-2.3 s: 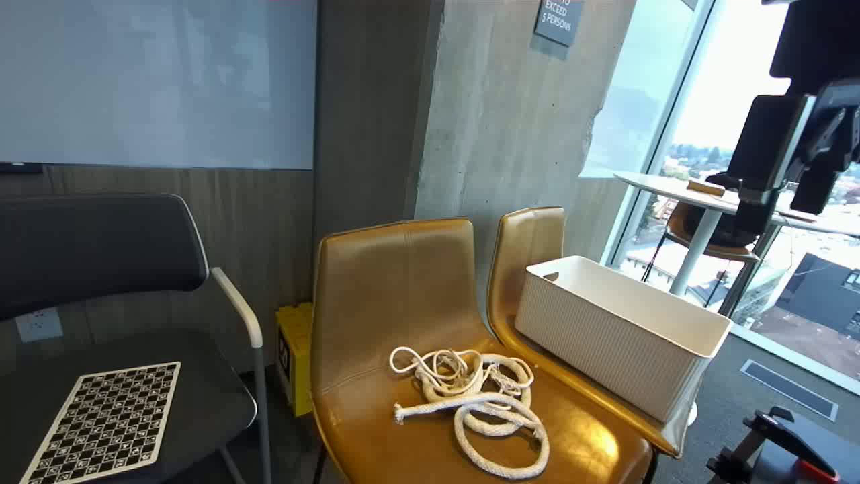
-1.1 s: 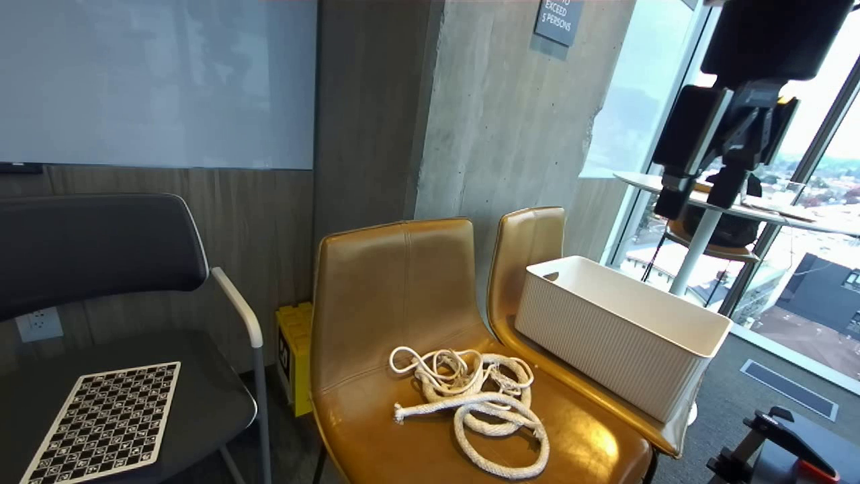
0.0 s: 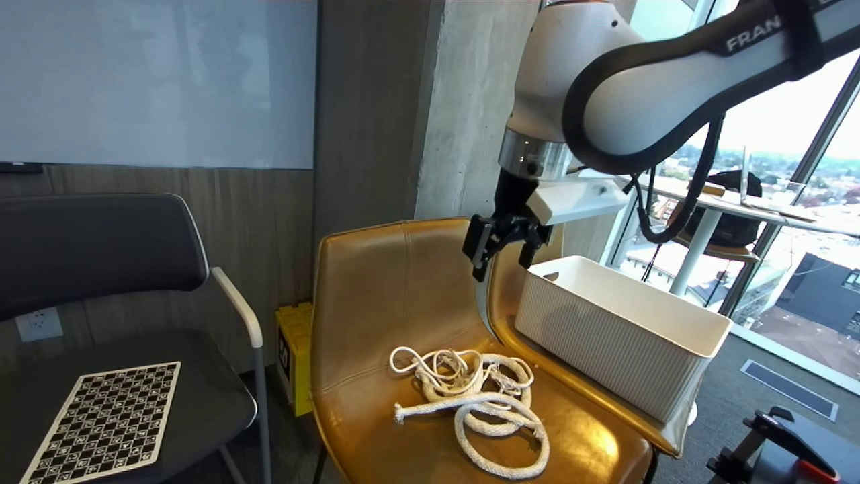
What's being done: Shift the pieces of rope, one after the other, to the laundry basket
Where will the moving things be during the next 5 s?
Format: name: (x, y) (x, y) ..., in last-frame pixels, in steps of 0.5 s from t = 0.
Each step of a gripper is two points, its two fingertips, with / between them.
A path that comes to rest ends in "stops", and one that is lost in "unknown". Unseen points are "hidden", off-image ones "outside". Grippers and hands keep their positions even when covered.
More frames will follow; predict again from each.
long thin white cord: (457, 371) (456, 372) (455, 374) (454, 375) (454, 375) (452, 374) (446, 360) (451, 328) (479, 278) (520, 253) (546, 276)
short thin frayed rope: (464, 368) (464, 370) (465, 371) (465, 372) (465, 372) (464, 371) (458, 346) (469, 288) (517, 200) (583, 136) (625, 158)
gripper: (521, 266)/(479, 278) (515, 307)/(476, 320) (516, 364)/(478, 377) (522, 389)/(484, 405) (519, 397)/(490, 411) (507, 398)/(499, 402) (479, 342)/(476, 343) (483, 225)/(480, 226) (550, 98)/(547, 98) (649, 16)/(646, 16) (685, 60)/(682, 59)

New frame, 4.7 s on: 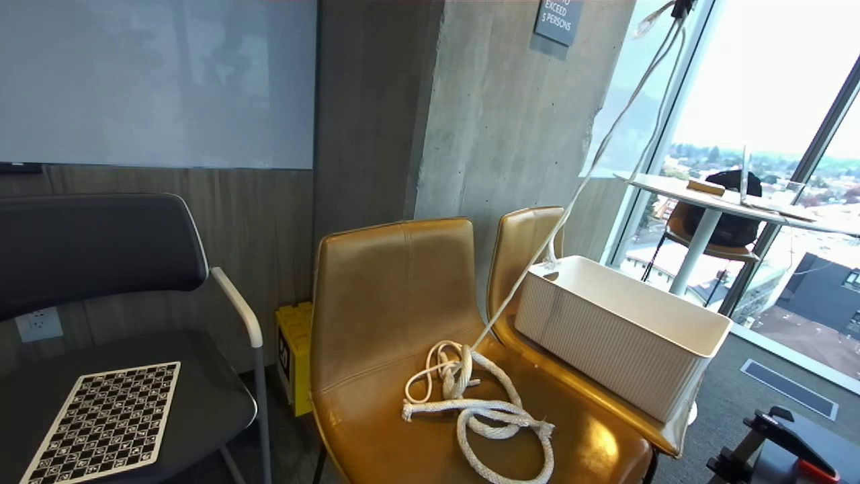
long thin white cord: (540, 258) (550, 291) (544, 304) (537, 316) (529, 328) (497, 352) stops
short thin frayed rope: (615, 121) (633, 190) (624, 212) (613, 230) (602, 249) hidden hidden hidden hidden hidden hidden
gripper: (682, 19)/(679, 19) (669, 111)/(666, 111) (647, 196)/(645, 196) (624, 208)/(621, 208) (614, 207)/(611, 207) (618, 207)/(599, 206) (590, 207)/(549, 207) (539, 238)/(499, 243) (505, 295)/(469, 304) (514, 344)/(478, 358) (505, 357)/(469, 376)

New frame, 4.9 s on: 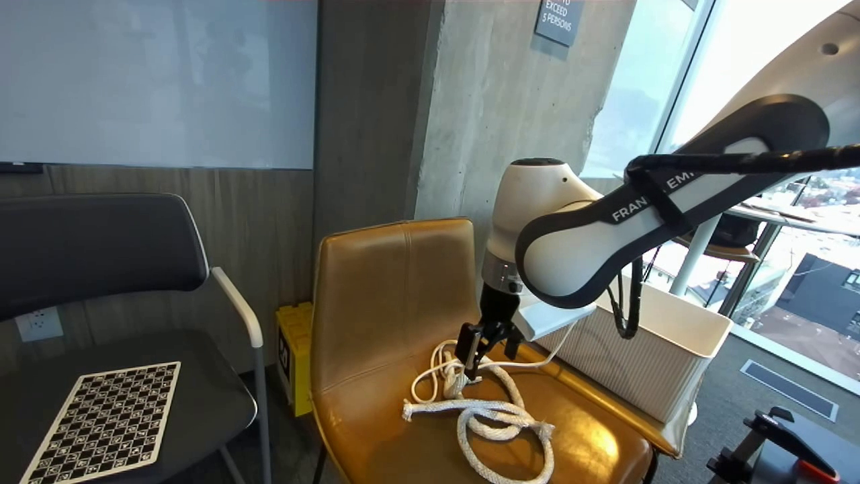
thick white rope: (482, 391) (482, 391) (482, 391) (482, 390) (478, 375) (484, 344) (532, 250) (578, 181) (614, 213) (640, 241) hidden
thick looped white rope: (488, 438) (488, 438) (488, 438) (488, 438) (485, 434) (481, 430) (475, 424) stops
gripper: (508, 357)/(471, 375) (492, 351)/(455, 371) (486, 368)/(449, 386) (469, 364)/(449, 372) (465, 349)/(461, 351) (474, 285)/(469, 286) (542, 177)/(537, 178) (627, 81)/(622, 81) (670, 117)/(664, 116) (664, 195)/(654, 195) (614, 203)/(581, 201)

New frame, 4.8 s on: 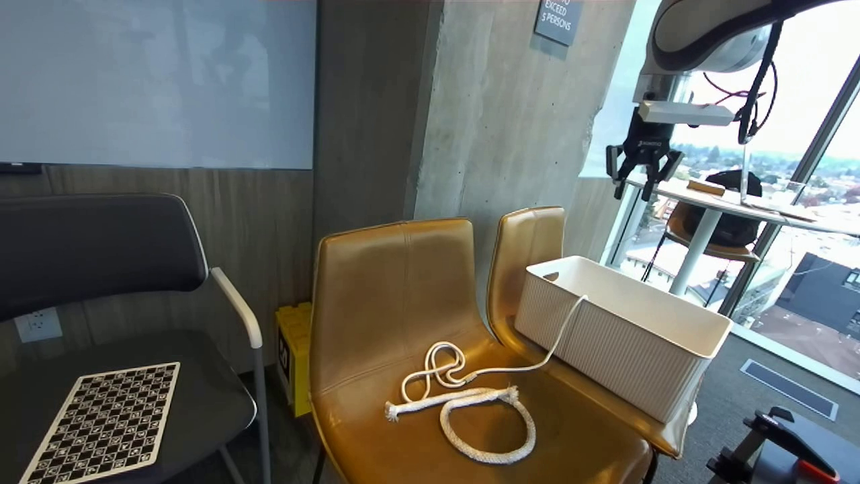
thick looped white rope: (470, 419) (470, 419) (470, 419) (470, 419) (470, 419) (470, 419) (470, 419) (470, 414) (463, 396) (445, 335) (473, 248)
gripper: (643, 200)/(619, 199) (583, 235)/(541, 236) (545, 311)/(504, 327) (506, 328)/(470, 353) (509, 345)/(476, 370) (527, 378)/(496, 406) (522, 382)/(499, 402) (513, 389)/(507, 394) (505, 375)/(501, 377) (473, 303)/(469, 306) (501, 212)/(497, 213)

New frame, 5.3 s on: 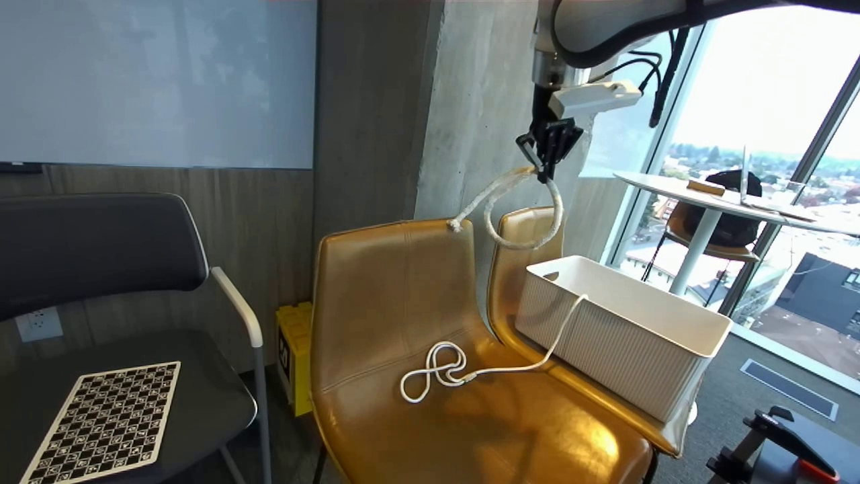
thick looped white rope: (512, 206) (551, 230) (580, 263) (607, 293) hidden hidden hidden hidden hidden hidden hidden
gripper: (547, 180)/(543, 181) (640, 199)/(636, 201) (659, 241)/(655, 242) (644, 237)/(630, 239) (621, 238)/(585, 244) (559, 271)/(519, 282) (505, 308)/(465, 325) (478, 320)/(441, 338) (469, 337)/(434, 356) (474, 347)/(441, 367) (480, 357)/(449, 376)

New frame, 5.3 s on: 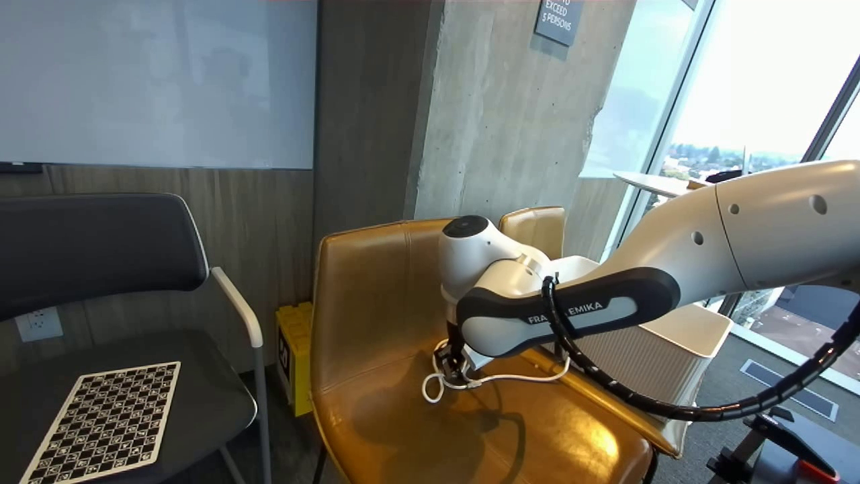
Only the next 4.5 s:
gripper: (477, 364)/(459, 376) (476, 367)/(476, 367) (475, 347)/(475, 347) (484, 348)/(468, 359) (495, 347)/(462, 367) (503, 353)/(469, 372) (503, 362)/(470, 382) (500, 369)/(477, 384) (501, 368)/(497, 371) (488, 322)/(484, 324)

